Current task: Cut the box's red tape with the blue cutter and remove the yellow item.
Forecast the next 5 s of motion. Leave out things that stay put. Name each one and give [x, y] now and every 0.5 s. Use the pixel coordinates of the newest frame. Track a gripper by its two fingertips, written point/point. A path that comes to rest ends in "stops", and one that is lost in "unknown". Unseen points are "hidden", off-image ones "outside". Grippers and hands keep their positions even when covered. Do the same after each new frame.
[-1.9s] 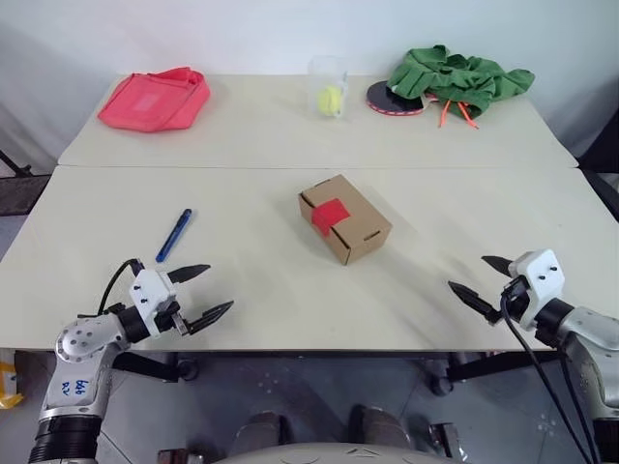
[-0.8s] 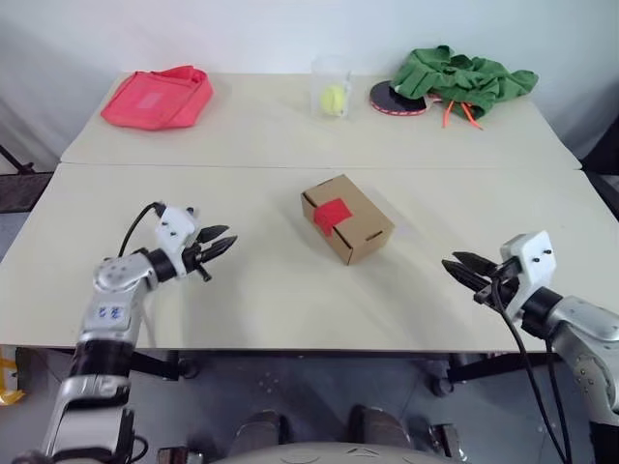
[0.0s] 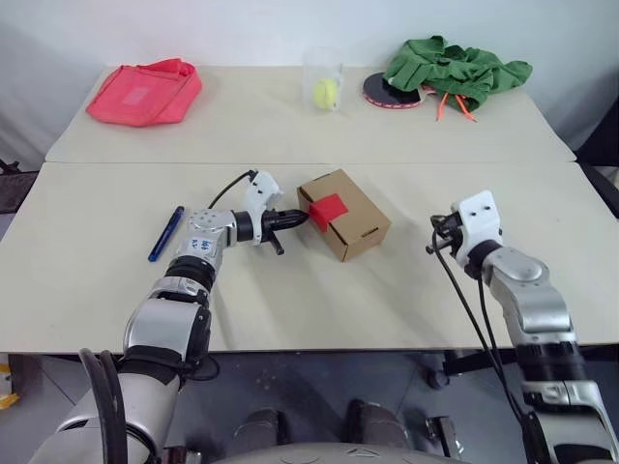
cardboard box with red tape: [343, 215] [348, 212] [342, 220] [323, 224] [320, 225] [319, 225] [325, 225] [324, 235] [329, 241] [333, 245] [346, 243]
left gripper: [309, 214]/[309, 217] [316, 216]/[316, 218] [317, 201]/[317, 205] [287, 206]/[287, 210] [252, 229]/[252, 233] [277, 244]/[277, 247] [280, 231]/[280, 234] [284, 219]/[284, 223] [294, 213]/[294, 217] [303, 213]/[303, 217] [312, 215]/[312, 219]
right gripper: [434, 217]/[431, 218] [393, 212]/[390, 215] [352, 249]/[350, 252] [337, 244]/[336, 247] [378, 212]/[377, 215] [375, 200]/[373, 203] [373, 222]/[372, 225] [365, 253]/[364, 256] [360, 272]/[359, 275] [359, 281]/[358, 284] [378, 276]/[377, 279]

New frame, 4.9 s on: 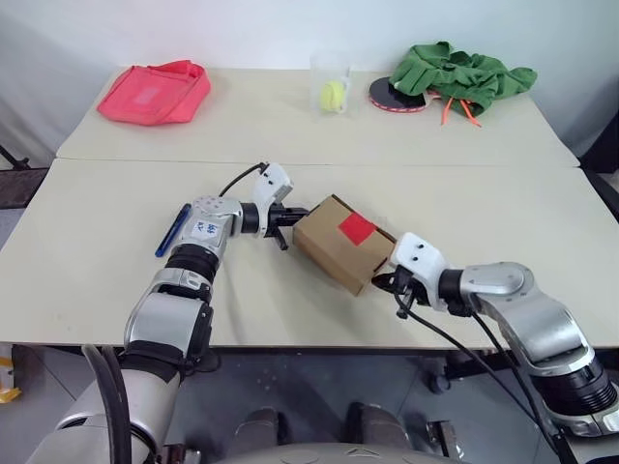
cardboard box with red tape: [343, 244] [359, 243] [357, 247] [360, 248] [355, 248] [359, 249] stops
blue cutter: [173, 230] [173, 230] [171, 231] [173, 229] [167, 232] [172, 230] [177, 228] [189, 234] [233, 274] [276, 302] [285, 312]
left gripper: [311, 212]/[311, 216] [316, 227]/[316, 231] [311, 226]/[311, 230] [288, 218]/[288, 221] [229, 191]/[247, 210] [209, 213]/[220, 225] [189, 234]/[193, 240] [185, 249]/[185, 253] [216, 285]/[215, 291] [255, 304]/[254, 312] [265, 308]/[263, 316]
right gripper: [372, 278]/[371, 281] [399, 267]/[398, 270] [407, 274]/[405, 277] [426, 282]/[424, 285] [465, 220]/[445, 253] [453, 214]/[436, 252] [441, 208]/[427, 250] [437, 205]/[424, 249] [432, 210]/[418, 256] [404, 245]/[391, 291] [359, 294]/[353, 324]

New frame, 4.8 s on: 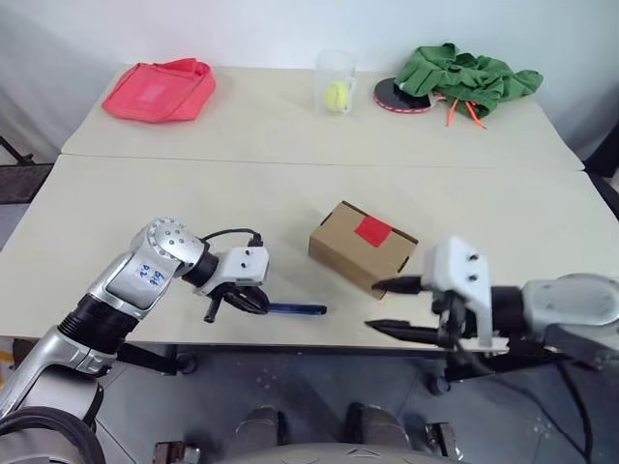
cardboard box with red tape: [363, 248] [357, 248] [351, 248] [348, 247] [344, 247] [347, 247] [350, 247] [351, 246] [349, 246] stops
blue cutter: [288, 308] [280, 317] [271, 326] [267, 328] [263, 329] [266, 321] [270, 312] [285, 236] [304, 173] [319, 177] [320, 175]
left gripper: [269, 305]/[267, 313] [259, 313]/[256, 321] [249, 320]/[246, 328] [244, 323]/[242, 331] [241, 326]/[239, 334] [245, 319]/[243, 327] [250, 311]/[248, 319] [266, 238]/[265, 247] [284, 174]/[284, 186] [296, 177]/[296, 189] [296, 174]/[297, 189]
right gripper: [371, 286]/[364, 323] [341, 305]/[336, 327] [311, 323]/[308, 331] [295, 327]/[294, 332] [281, 327]/[280, 332] [279, 311]/[278, 316] [281, 292]/[281, 298] [321, 211]/[307, 234] [349, 149]/[323, 175] [334, 160]/[309, 181] [329, 164]/[306, 183]

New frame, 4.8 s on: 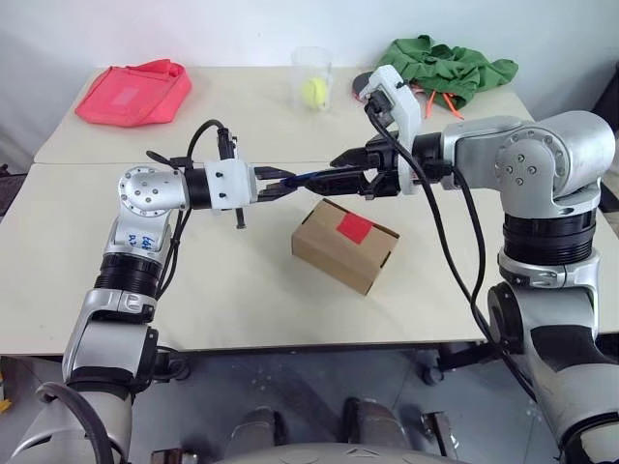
cardboard box with red tape: [345, 246] [345, 246] [345, 246] [345, 246] [346, 246] [348, 246] [352, 246] [353, 246] [353, 246] [355, 246] [359, 247]
blue cutter: [320, 175] [319, 175] [319, 174] [331, 166] [378, 163] [402, 170] [383, 192] [382, 198] [383, 204] [389, 204] [399, 208]
left gripper: [297, 176]/[297, 188] [294, 171]/[296, 191] [292, 167]/[295, 194] [284, 162]/[292, 199] [279, 186]/[285, 208] [300, 211]/[301, 216] [321, 230]/[320, 235] [325, 231]/[323, 235] [328, 231]/[326, 235] [331, 229]/[329, 232] [335, 230]/[333, 234]
right gripper: [330, 163]/[304, 185] [328, 164]/[310, 180] [325, 166]/[316, 176] [336, 159]/[334, 166] [384, 156]/[381, 162] [409, 165]/[406, 171] [389, 186]/[386, 193] [387, 192]/[385, 199] [387, 197]/[385, 205] [394, 198]/[393, 205] [404, 203]/[403, 209]

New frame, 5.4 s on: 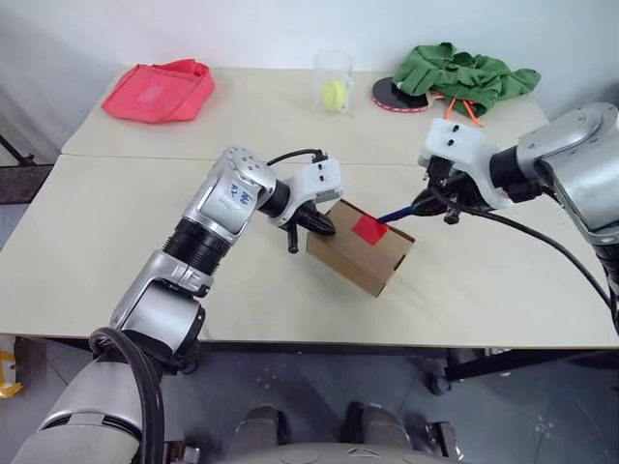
cardboard box with red tape: [360, 247] [361, 248] [361, 248] [362, 247] [360, 248] [360, 248] [360, 248] [356, 247] [355, 247] [354, 257] [354, 263]
blue cutter: [407, 211] [448, 206] [489, 202] [504, 214] [494, 250] [491, 264] [490, 264] stops
left gripper: [336, 231]/[334, 235] [336, 231]/[335, 235] [337, 232]/[335, 236] [338, 232]/[336, 236] [339, 238]/[337, 241] [341, 241]/[339, 245] [338, 240]/[336, 244] [310, 256]/[308, 260] [310, 269]/[309, 273] [321, 266]/[320, 270] [321, 263]/[320, 267]
right gripper: [412, 205]/[411, 212] [453, 202]/[452, 208] [494, 198]/[492, 205] [509, 214]/[504, 219] [510, 259]/[480, 273] [503, 222]/[463, 249] [464, 193]/[441, 213] [422, 211]/[416, 217] [407, 230]/[405, 233] [395, 256]/[394, 260] [388, 270]/[387, 275]

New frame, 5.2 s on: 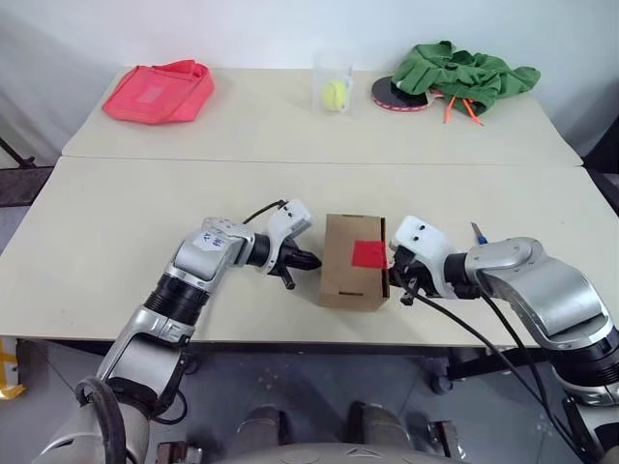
cardboard box with red tape: [354, 262] [347, 261] [348, 261] [351, 261] [353, 262] [359, 265] [364, 269] [368, 273] [376, 268] [387, 266] [396, 266]
left gripper: [322, 262]/[321, 266] [302, 263]/[300, 267] [337, 234]/[335, 238] [339, 249]/[337, 253] [348, 253]/[346, 257] [346, 257]/[344, 261] [341, 259]/[339, 263] [336, 261]/[334, 265] [340, 252]/[338, 256] [352, 242]/[350, 246] [363, 241]/[361, 245]
right gripper: [388, 272]/[387, 276] [407, 268]/[405, 271] [421, 215]/[396, 237] [407, 237]/[373, 257] [418, 245]/[382, 265] [428, 255]/[394, 278] [430, 268]/[401, 295] [432, 280]/[407, 313] [431, 275]/[411, 297] [424, 271]/[411, 279] [424, 269]/[413, 274]

